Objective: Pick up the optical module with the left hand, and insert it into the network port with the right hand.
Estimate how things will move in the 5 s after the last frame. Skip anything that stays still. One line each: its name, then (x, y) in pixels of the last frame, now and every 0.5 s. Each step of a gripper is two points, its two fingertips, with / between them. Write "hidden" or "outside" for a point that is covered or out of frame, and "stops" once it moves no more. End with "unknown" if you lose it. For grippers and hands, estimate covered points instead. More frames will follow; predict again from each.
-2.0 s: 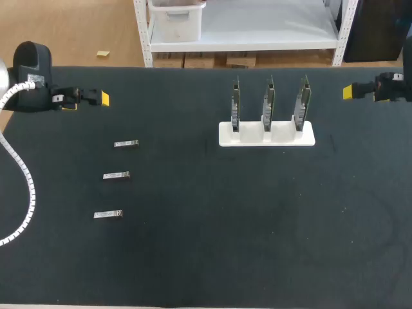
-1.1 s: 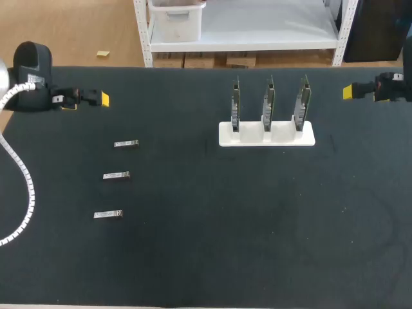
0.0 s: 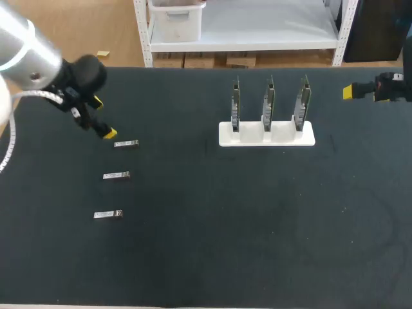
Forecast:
silver optical module: (126, 144) (126, 144) (126, 144) (126, 144) (126, 144) (129, 124) (130, 59) (173, 45) (205, 43) (223, 47) (233, 48)
robot's left gripper: (98, 107)/(111, 133) (114, 124)/(111, 154) (119, 130)/(116, 158) (119, 135)/(117, 162) (118, 144)/(118, 154) (121, 130)/(122, 133) (124, 66)/(126, 68) (169, 48)/(171, 51) (201, 53)/(202, 56) (223, 59)/(223, 62) (232, 55)/(232, 58)

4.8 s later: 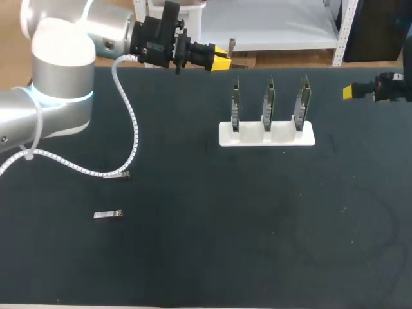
silver optical module: (230, 49) (236, 47) (238, 57) (239, 61) stops
robot's left gripper: (229, 60)/(229, 63) (235, 58)/(235, 61) (237, 68)/(238, 71) (240, 74)/(241, 77) stops
robot's right gripper: (346, 97)/(375, 99) (346, 97)/(375, 99) (346, 97)/(375, 99) (346, 97)/(375, 99) (346, 97)/(375, 99) (346, 97)/(375, 99) (346, 97)/(375, 99) (344, 93)/(372, 92) (319, 68)/(343, 54) (283, 73)/(296, 49) (264, 71)/(268, 49)

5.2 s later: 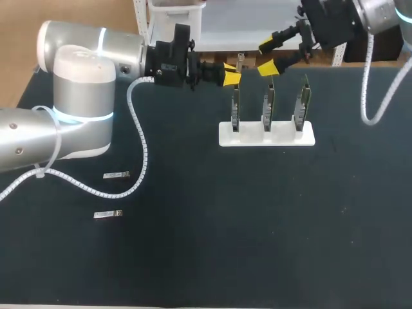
silver optical module: (239, 64) (239, 64) (239, 64) (239, 64) (239, 64) (239, 64) (240, 66) (241, 70) (243, 72) (245, 74) (247, 76)
robot's left gripper: (238, 75)/(239, 78) (238, 75)/(239, 78) (238, 75)/(239, 78) (238, 75)/(239, 78) (238, 75)/(239, 78) (238, 75)/(239, 78) (239, 75)/(239, 78) (237, 71)/(240, 82) (227, 65)/(231, 88) (218, 75)/(220, 101) (219, 84)/(219, 108)
robot's right gripper: (261, 72)/(260, 52) (256, 71)/(249, 53) (250, 73)/(245, 54) (244, 72)/(241, 51) (241, 73)/(237, 52) (239, 69)/(237, 55) (238, 63)/(238, 60) (240, 64)/(240, 61) (244, 65)/(244, 62) (245, 69)/(244, 66) (247, 69)/(246, 66)

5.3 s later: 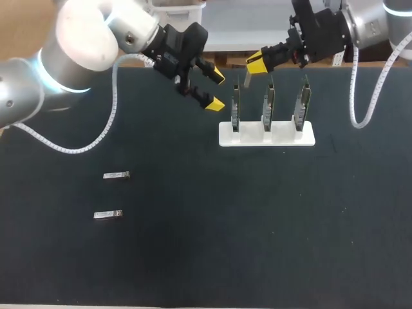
silver optical module: (248, 77) (248, 78) (248, 78) (248, 79) (245, 76) (239, 78) stops
robot's left gripper: (221, 82)/(221, 106) (224, 87)/(222, 111) (225, 90)/(223, 114) stops
robot's right gripper: (249, 69)/(249, 66) (249, 70)/(249, 67) (248, 71)/(248, 68) (249, 71)/(248, 68) (245, 68)/(245, 65) (239, 70)/(239, 66) (237, 72)/(237, 69) (236, 72)/(236, 68) (236, 69)/(236, 65) (236, 74)/(236, 70) (235, 70)/(235, 66)

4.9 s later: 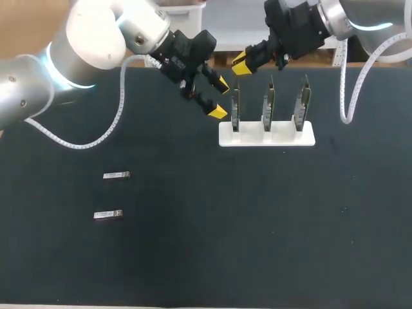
silver optical module: (236, 79) (236, 82) (236, 84) (236, 86) (236, 88) stops
robot's right gripper: (235, 71)/(235, 67) (236, 73)/(236, 69) (236, 76)/(236, 72) (235, 79)/(235, 68) (238, 75)/(238, 65) (235, 76)/(235, 76) (234, 79)/(234, 79) (234, 80)/(234, 80) (234, 80)/(234, 80) (236, 67)/(236, 67) (260, 57)/(260, 57)

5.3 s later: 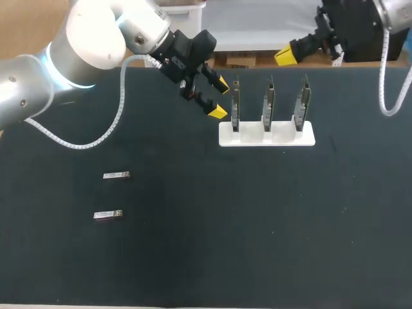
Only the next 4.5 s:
robot's left gripper: (226, 92)/(223, 115) (226, 92)/(224, 115) (226, 92)/(223, 115) (226, 92)/(224, 115) (226, 92)/(224, 115) (226, 92)/(224, 115) (218, 87)/(216, 111) (169, 103)/(167, 128) (127, 132)/(126, 162) (112, 151)/(110, 183)
robot's right gripper: (278, 61)/(278, 61) (287, 71)/(287, 71) (286, 74)/(286, 74) (287, 78)/(287, 78) (286, 80)/(285, 75) (289, 89)/(283, 68) stops

